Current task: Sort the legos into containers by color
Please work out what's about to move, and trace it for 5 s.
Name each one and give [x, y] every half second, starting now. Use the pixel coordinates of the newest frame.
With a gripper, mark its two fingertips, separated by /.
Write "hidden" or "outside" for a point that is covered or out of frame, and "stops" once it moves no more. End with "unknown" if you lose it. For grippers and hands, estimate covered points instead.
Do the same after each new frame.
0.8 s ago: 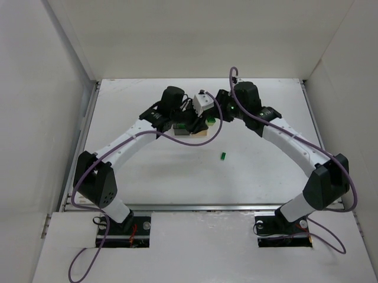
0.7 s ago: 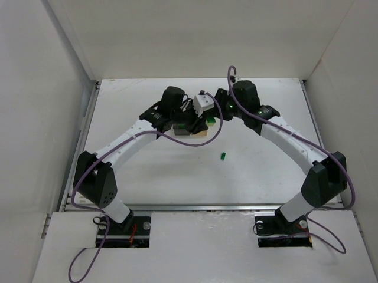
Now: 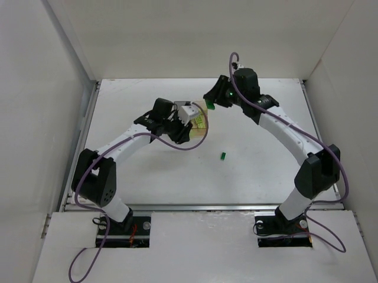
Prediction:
dark green lego brick: [210, 104] [188, 104] hidden hidden hidden [184, 111] stops
lime green lego brick: hidden [180, 134] [180, 133] [192, 118] [202, 110] stops
small dark green lego piece: [223, 156] [223, 156] [223, 156] [223, 156] [223, 156] [223, 156] [218, 146] [192, 102] [186, 109] stops
robot's left gripper: [186, 134]/[190, 139] [173, 134]/[177, 139] [173, 133]/[177, 137] [191, 113]/[196, 117] [191, 111]/[203, 120] [157, 105]/[173, 111] [151, 120]/[167, 126] [146, 123]/[165, 128] [144, 124]/[163, 129] [144, 126]/[163, 130] [138, 127]/[159, 130]
robot's right gripper: [204, 97]/[210, 99] [184, 99]/[189, 101] [176, 102]/[187, 105] [227, 86]/[240, 91] [221, 135]/[238, 137] [219, 152]/[232, 152] [220, 151]/[222, 151] [187, 97]/[189, 97] [178, 106]/[195, 105] [280, 92]/[297, 103] [288, 99]/[306, 112]

